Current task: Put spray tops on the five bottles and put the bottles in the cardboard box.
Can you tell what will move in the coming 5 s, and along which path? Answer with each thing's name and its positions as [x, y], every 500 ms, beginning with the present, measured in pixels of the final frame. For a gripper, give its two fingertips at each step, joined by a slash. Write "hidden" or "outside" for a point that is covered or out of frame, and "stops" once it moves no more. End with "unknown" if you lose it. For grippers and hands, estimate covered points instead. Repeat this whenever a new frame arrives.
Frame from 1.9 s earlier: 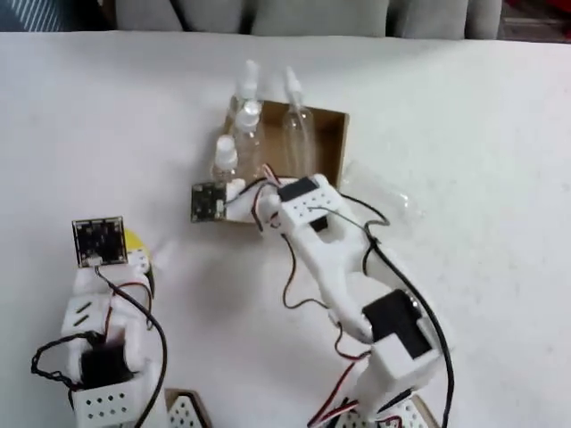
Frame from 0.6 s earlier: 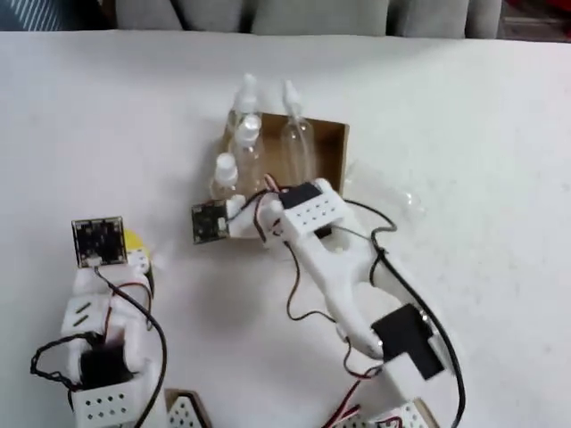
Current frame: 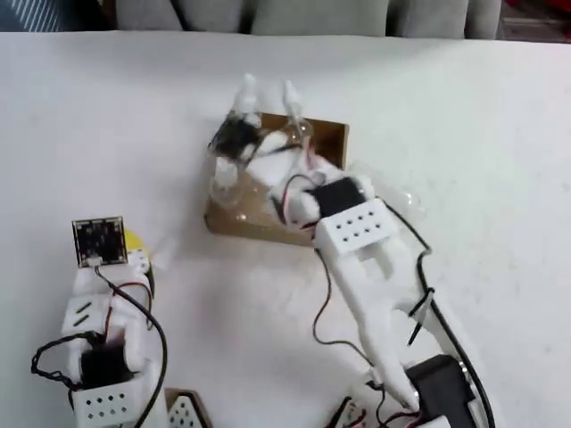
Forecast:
clear spray bottle: [297, 141] hidden hidden hidden hidden hidden hidden [296, 141] [298, 139] [308, 131] [314, 113]
right gripper: [274, 187]/[297, 168] [278, 164]/[312, 145] [278, 160]/[314, 142] [277, 152]/[315, 137] [277, 152]/[315, 139] [277, 156]/[315, 144] [278, 157]/[313, 144] [282, 155]/[314, 144] [285, 154]/[317, 144] [294, 148]/[326, 136] [299, 135]/[334, 123]

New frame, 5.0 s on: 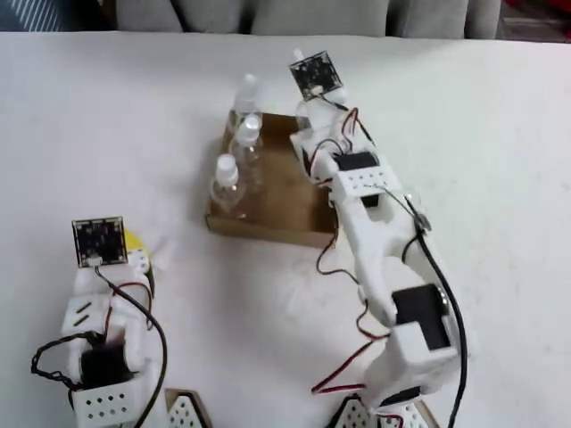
clear spray bottle: [314, 113] [326, 118] [338, 149] [333, 184] [320, 194] [326, 193] [418, 200] [443, 205] [367, 197] [315, 198] [345, 189]
left gripper: [118, 229]/[126, 227] [118, 229]/[126, 227] [117, 229]/[125, 227] [114, 217]/[123, 215] [184, 158]/[194, 159] [199, 162]/[209, 163] [196, 206]/[204, 208] [193, 228]/[201, 229] [191, 207]/[200, 208] [210, 182]/[219, 184] [243, 209]/[252, 212]
right gripper: [299, 135]/[334, 123] [308, 144]/[348, 130] [319, 186]/[363, 171] [310, 212]/[360, 194] [295, 212]/[344, 193] [301, 211]/[350, 193] [389, 216]/[437, 212] [411, 220]/[460, 220] [342, 213]/[386, 200] [293, 224]/[341, 202] [319, 209]/[366, 194]

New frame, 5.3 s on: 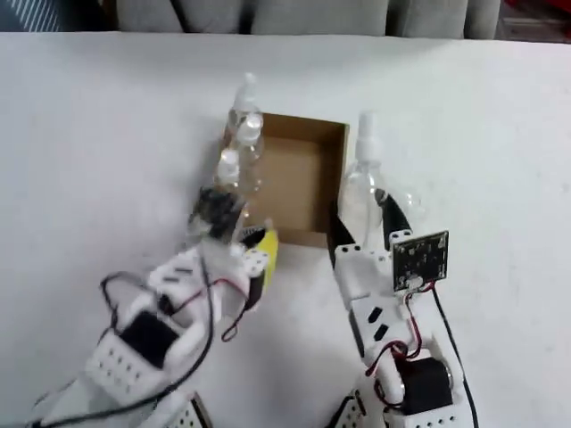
clear spray bottle: [363, 184] [368, 177] [335, 181] [334, 190] [341, 207] [345, 225] [346, 232] [343, 231] [334, 231] [328, 227] [332, 200]
left gripper: [263, 226]/[271, 228] [301, 261]/[309, 265] [325, 273]/[333, 280] [323, 269]/[331, 277] [322, 269]/[330, 276] [323, 270]/[331, 277] [323, 270]/[331, 277] [322, 269]/[330, 276] [322, 266]/[331, 272] [309, 259]/[318, 263] [273, 251]/[282, 252]
right gripper: [334, 200]/[381, 190] [334, 194]/[383, 185] [303, 202]/[351, 189] [303, 210]/[350, 197] [307, 222]/[357, 209] [311, 234]/[363, 218] [313, 238]/[366, 219] [310, 236]/[363, 218] [301, 234]/[352, 216] [297, 224]/[342, 203] [301, 199]/[347, 184]

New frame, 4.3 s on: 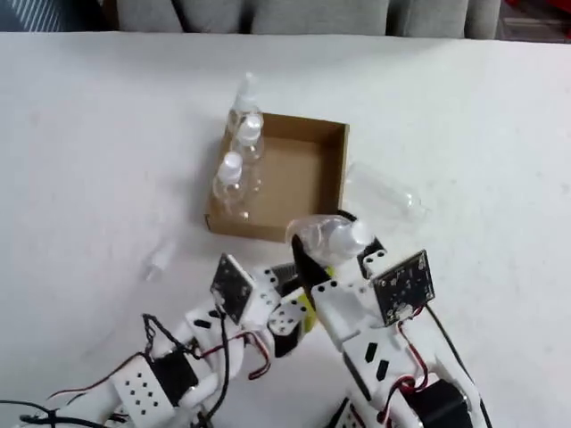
clear spray bottle: [326, 237] [331, 211] [335, 185] [345, 156] [338, 138] [328, 124] [325, 121] [327, 114] [331, 116] [330, 120] [328, 122]
left gripper: [324, 262]/[333, 267] [288, 254]/[296, 257] [252, 247]/[260, 246] [192, 244]/[200, 245] [176, 245]/[184, 246] [172, 247]/[180, 248] stops
right gripper: [295, 235]/[340, 211] [299, 209]/[345, 191] [303, 183]/[350, 172] [318, 153]/[363, 148] [313, 138]/[357, 133] [302, 127]/[346, 121] [299, 126]/[343, 119] [302, 120]/[345, 113] [305, 121]/[349, 115] [305, 124]/[348, 118] [304, 125]/[345, 120]

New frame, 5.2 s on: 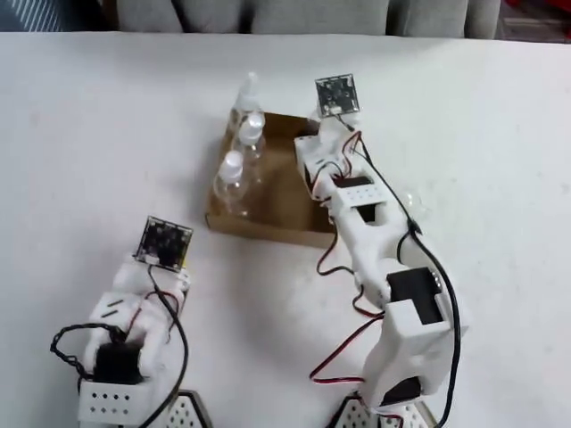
clear spray bottle: [327, 122] [331, 125] [334, 127] [334, 129] stops
clear spray bottle: [233, 184] [234, 177] [234, 170] stops
clear spray bottle: [250, 151] [254, 146] [258, 141] stops
clear spray bottle: [247, 114] [255, 110] [263, 105] stops
left gripper: [174, 250]/[182, 251] [174, 250]/[182, 251] [174, 250]/[182, 251] [174, 250]/[182, 251] [174, 250]/[182, 251] [174, 250]/[182, 251] [165, 246]/[174, 247] [131, 232]/[140, 231] [131, 233]/[141, 233] [135, 242]/[144, 243] [136, 245]/[146, 246]
right gripper: [303, 126]/[344, 120] [305, 127]/[349, 122] [307, 129]/[354, 124] [307, 124]/[357, 119] [313, 130]/[364, 124] [330, 150]/[382, 143] [377, 194]/[431, 192] [399, 247]/[451, 250] [398, 250]/[450, 254] [394, 234]/[436, 219] [377, 214]/[407, 184]

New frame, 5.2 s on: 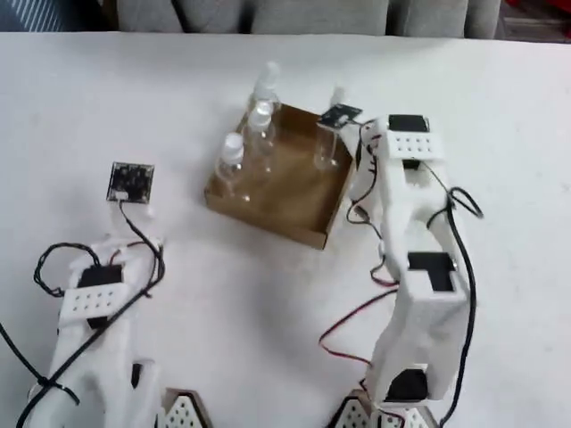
cardboard box: [285, 172] [285, 172] [284, 171] [276, 172] [274, 171] stops
clear spray bottle: [333, 133] [333, 133] [333, 133] [323, 135] stops
clear spray bottle: [235, 169] [234, 167] [232, 166] [223, 163] [220, 163] [216, 161] stops
clear spray bottle: [259, 140] [259, 140] [257, 139] [252, 137] [249, 136] [246, 136] stops
clear bottle without top: [393, 196] [393, 196] [391, 196] [383, 196] [380, 198] [379, 213] [405, 239] [456, 283] [462, 294] [462, 298] [458, 314]
right gripper: [368, 209]/[393, 177] [370, 209]/[393, 176] [372, 210]/[393, 178] [365, 209]/[385, 178] [364, 212]/[383, 180] [367, 226]/[386, 193] [396, 256]/[417, 222] [452, 303]/[476, 269] [461, 315]/[487, 282] [466, 322]/[493, 287] [465, 342]/[495, 304]

